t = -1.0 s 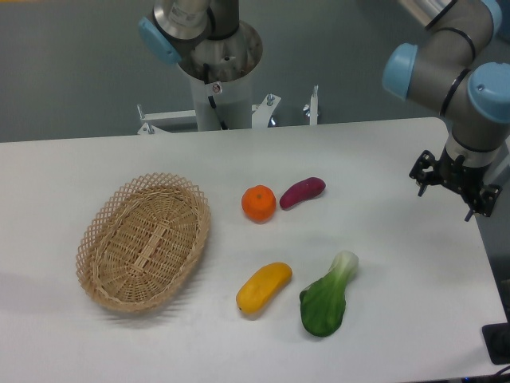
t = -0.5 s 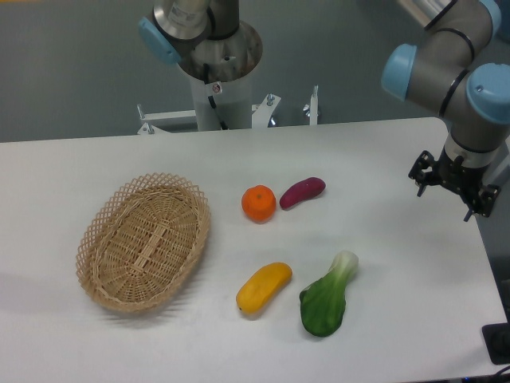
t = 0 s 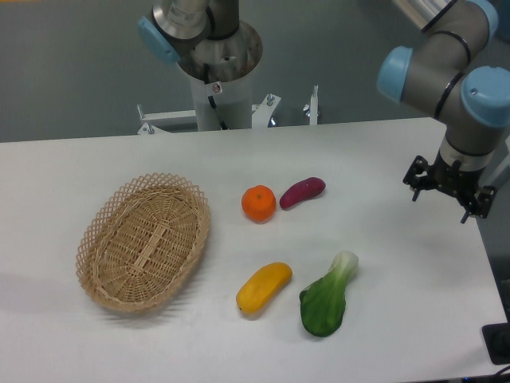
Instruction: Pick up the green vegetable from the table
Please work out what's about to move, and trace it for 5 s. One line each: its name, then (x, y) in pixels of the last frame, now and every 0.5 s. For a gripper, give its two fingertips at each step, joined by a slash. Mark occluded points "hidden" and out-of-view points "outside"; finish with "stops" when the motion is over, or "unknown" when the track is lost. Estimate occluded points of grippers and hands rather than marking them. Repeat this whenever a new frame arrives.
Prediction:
green bok choy: (328, 297) (328, 297) (328, 297) (328, 297) (328, 297) (328, 297) (328, 298) (336, 298) (359, 282) (392, 261) (422, 245)
gripper: (462, 218)/(418, 199) (431, 235)/(389, 213) (388, 256)/(350, 233) (371, 276)/(335, 253) (362, 284)/(327, 261) (356, 288)/(324, 267) (353, 287)/(332, 274) (352, 283)/(343, 278) (379, 261)/(368, 256) (408, 241)/(397, 236) (441, 223)/(430, 218)

